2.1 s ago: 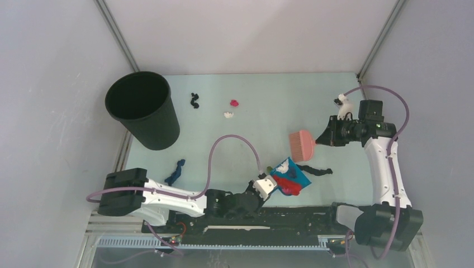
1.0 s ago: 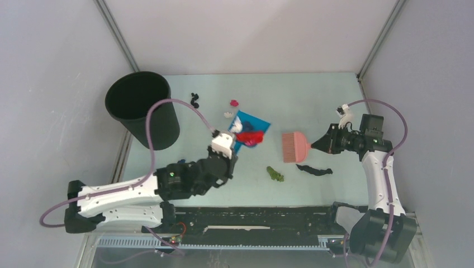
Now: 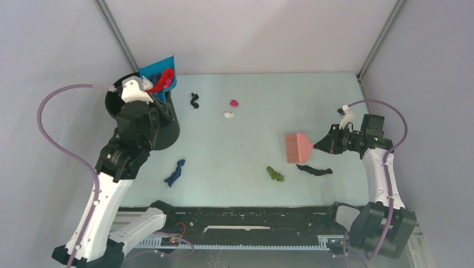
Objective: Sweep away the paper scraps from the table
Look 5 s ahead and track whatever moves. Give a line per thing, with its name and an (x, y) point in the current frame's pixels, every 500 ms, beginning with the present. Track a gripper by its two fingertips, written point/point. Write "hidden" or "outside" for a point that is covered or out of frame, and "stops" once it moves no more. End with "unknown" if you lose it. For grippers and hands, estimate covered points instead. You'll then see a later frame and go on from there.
blue dustpan: (159, 77) (153, 69) (152, 75) (142, 77) (134, 79) (144, 65) (211, 113) (180, 116) (171, 115) stops
pink brush: (300, 148) (301, 148) (300, 150) (300, 150) (300, 150) (300, 150) (300, 143) (285, 95) (239, 84) (234, 112) (243, 146)
red paper scrap: (163, 81) (153, 73) (149, 86) hidden hidden hidden hidden hidden hidden hidden hidden
large white paper scrap: (146, 83) (142, 80) (142, 96) hidden hidden hidden hidden hidden hidden hidden hidden
robot's left gripper: (165, 106)/(168, 104) (163, 95)/(165, 93) (166, 96)/(166, 94) (160, 95)/(158, 94) (149, 96)/(147, 95) (162, 86)/(160, 85) (204, 136)/(206, 135) (181, 143)/(183, 143) (175, 142)/(177, 142) stops
robot's right gripper: (316, 145)/(316, 145) (316, 146)/(316, 146) (315, 147)/(315, 147) (315, 147)/(315, 147) (315, 147)/(315, 147) (315, 147)/(315, 147) (313, 140)/(314, 140) (291, 94)/(292, 93) (247, 79)/(247, 78) (241, 113)/(241, 113) (249, 143)/(248, 143)

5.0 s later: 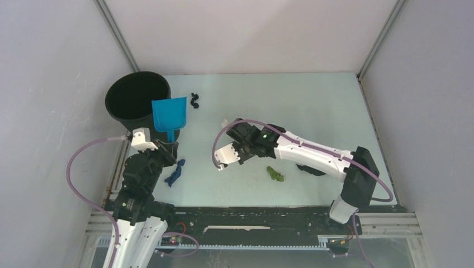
blue dustpan: (170, 115) (168, 116) (165, 117) (165, 118) (166, 118) (168, 118) (172, 118) (201, 125) (235, 141) (248, 167) (258, 192)
pink brush: (244, 147) (218, 94) (194, 95) (200, 89) (216, 101) (239, 121) (267, 135) (304, 132) (329, 136) (327, 149) (323, 163)
curled black paper scrap: (195, 101) (195, 101) hidden (195, 101) (207, 110) (229, 128) (254, 140) (277, 139) (290, 139) stops
small white paper scrap: (224, 123) (224, 123) (224, 123) (224, 123) hidden hidden hidden hidden (281, 136) stops
robot's left gripper: (173, 143)/(176, 142) (173, 143)/(175, 142) (173, 144)/(175, 143) (174, 146)/(177, 145) (174, 146)/(177, 145) (175, 145)/(178, 145) (179, 145)/(182, 145) (194, 148)/(196, 148) (220, 163)/(222, 164) (225, 197)/(227, 199) (237, 202)/(239, 204)
robot's right gripper: (248, 143)/(248, 143) (222, 87)/(222, 87) (207, 91)/(208, 91) (214, 85)/(214, 85) (220, 100)/(220, 100) (239, 115)/(239, 116) (279, 130)/(280, 130) (322, 128)/(323, 128) (341, 134)/(341, 134) (350, 146)/(350, 146) (323, 155)/(324, 155)

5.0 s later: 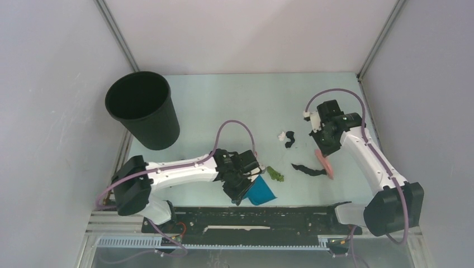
blue dustpan: (258, 192) (263, 187) (265, 181) (271, 170) (261, 174) (257, 181) (273, 181) (279, 180) (275, 179) (266, 191) (267, 190)
pink brush: (324, 162) (303, 167) (286, 169) (299, 150) (302, 145) (304, 150) (293, 159) (288, 159) (291, 147) (288, 159) (282, 162)
green paper scrap: (275, 174) (270, 178) (263, 184) (273, 172) (256, 177) (254, 181) (275, 178) (279, 182) (273, 185) (264, 194) (266, 193)
long black paper scrap: (309, 170) (288, 175) (272, 180) (285, 161) (285, 166) (285, 167) (285, 169) (284, 171) (284, 168) (279, 170) (273, 180)
robot's left gripper: (236, 202)/(238, 204) (251, 196)/(253, 197) (245, 193)/(247, 194) (251, 188)/(253, 190) (242, 192)/(244, 194) (225, 199)/(228, 201) (253, 194)/(255, 196) (258, 195)/(260, 196) (252, 195)/(254, 197) (236, 209)/(238, 210) (251, 203)/(253, 205)
robot's right gripper: (325, 155)/(325, 155) (293, 162)/(293, 162) (298, 155)/(299, 155) (310, 141)/(310, 141) (314, 139)/(314, 139) (314, 140)/(314, 140) (300, 149)/(300, 149) (295, 153)/(295, 153) (308, 133)/(308, 133) (301, 148)/(301, 148) (289, 156)/(289, 156)

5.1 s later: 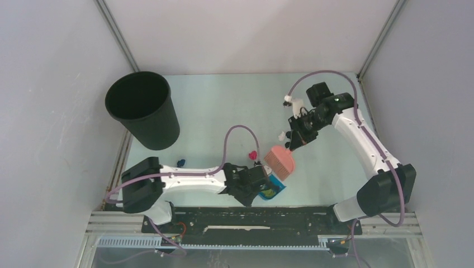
blue dustpan: (268, 188) (249, 187) (246, 183) (252, 175) (255, 168) (256, 159) (248, 142) (240, 126) (222, 110) (192, 95) (163, 80)
pink brush: (281, 161) (298, 124) (285, 127) (261, 138) (270, 131) (293, 112) (292, 131) (291, 149) (289, 159) stops
green paper scrap: (267, 192) (249, 191) (246, 186) (252, 178) (253, 173) (251, 166) (244, 150) (237, 135) (219, 119) (190, 105) (161, 92)
long black paper scrap: (271, 184) (251, 182) (248, 178) (254, 170) (253, 160) (252, 149) (241, 133) (231, 116) (210, 101) (179, 92) (148, 82)
curled black paper scrap: (290, 139) (290, 139) (281, 144) (268, 154) (264, 161) (264, 154) (256, 136) (247, 118) (225, 101) (188, 87) (151, 72)
small white paper scrap: (281, 136) (281, 136) (275, 143) (265, 156) (262, 165) (262, 158) (254, 142) (246, 125) (226, 108) (194, 93) (162, 78)
robot's left gripper: (248, 202)/(250, 204) (229, 206)/(231, 207) (219, 203)/(222, 204) (234, 191)/(236, 192) (237, 185)/(239, 187) (237, 180)/(239, 182) (235, 173)/(237, 174) (231, 155)/(234, 155) (216, 135)/(218, 135) (200, 111)/(202, 110) (176, 100)/(178, 99)
robot's right gripper: (292, 148)/(292, 148) (305, 113)/(305, 113) (289, 117)/(289, 117) (261, 130)/(261, 130) (265, 131)/(265, 131) (306, 106)/(306, 106) (307, 135)/(307, 135) (309, 144)/(309, 144) (305, 151)/(305, 151) stops

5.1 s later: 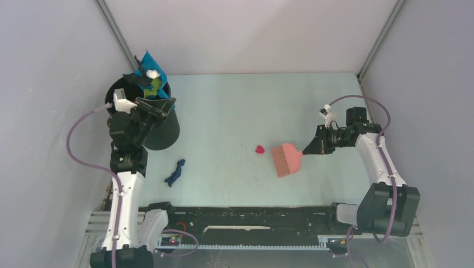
blue dustpan: (154, 76) (143, 69) (138, 69) (149, 83) (159, 93) (164, 96) (167, 98) (170, 101) stops
pink brush: (287, 159) (287, 159) (287, 159) (281, 159) (241, 163) (196, 163) (165, 166) (159, 170) (176, 163) (214, 148) (263, 138)
small pink paper scrap: (260, 150) (260, 150) (260, 150) (260, 150) (260, 150) (260, 150) hidden hidden hidden (260, 150) (274, 147)
long blue paper scrap: (175, 173) (175, 173) (175, 173) (175, 173) (175, 173) (175, 173) (175, 173) (175, 173) (183, 171) (213, 160) (254, 153)
robot's left gripper: (173, 100)/(174, 99) (164, 84)/(162, 83) (161, 87)/(159, 86) (171, 102)/(170, 102) (185, 124)/(186, 123) (183, 125)/(184, 125) (184, 128)/(186, 127) (186, 133)/(188, 132) stops
robot's right gripper: (304, 152)/(304, 152) (304, 152)/(304, 152) (304, 152)/(304, 152) (300, 152)/(300, 152) (254, 130)/(254, 130) (207, 153)/(207, 153) (173, 150)/(174, 150) (169, 154)/(169, 154) (182, 156)/(182, 156) (226, 139)/(227, 139) (273, 130)/(273, 130)

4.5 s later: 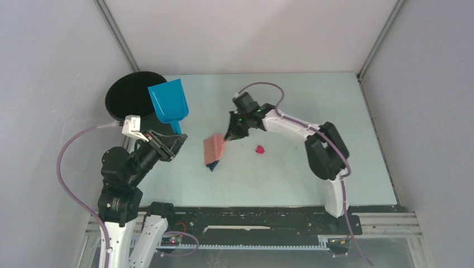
blue dustpan: (169, 103) (171, 104) (198, 119) (229, 150) (244, 173) (254, 177) (259, 175) (260, 170) (259, 153) (249, 126) (204, 98)
pink brush: (215, 148) (264, 138) (299, 125) (311, 112) (300, 115) (283, 134) (273, 147) (280, 143) (300, 131) (291, 147) (284, 156)
small pink paper scrap: (260, 150) (275, 147) (281, 145) (281, 145) (281, 145) (278, 149) (269, 162) (264, 165) (263, 149) (253, 123) (205, 98)
long blue paper scrap: (213, 160) (255, 153) (273, 149) (273, 148) (273, 148) (271, 153) (265, 168) (261, 171) (260, 157) (249, 130) (208, 105)
robot's left gripper: (184, 134)/(186, 134) (184, 135)/(186, 135) (199, 141)/(201, 141) (214, 174)/(216, 175) (224, 188)/(226, 190) (232, 188)/(234, 189) (238, 186)/(240, 187) (237, 185)/(239, 187) (239, 176)/(241, 178) (234, 152)/(236, 153) (191, 122)/(194, 122)
robot's right gripper: (227, 139)/(228, 139) (274, 129)/(274, 130) (318, 125)/(319, 125) (329, 106)/(329, 106) (301, 112)/(301, 111) (283, 126)/(283, 126) (273, 146)/(273, 146) (290, 128)/(290, 128) (315, 125)/(315, 125) (308, 138)/(309, 138) (302, 149)/(302, 149)

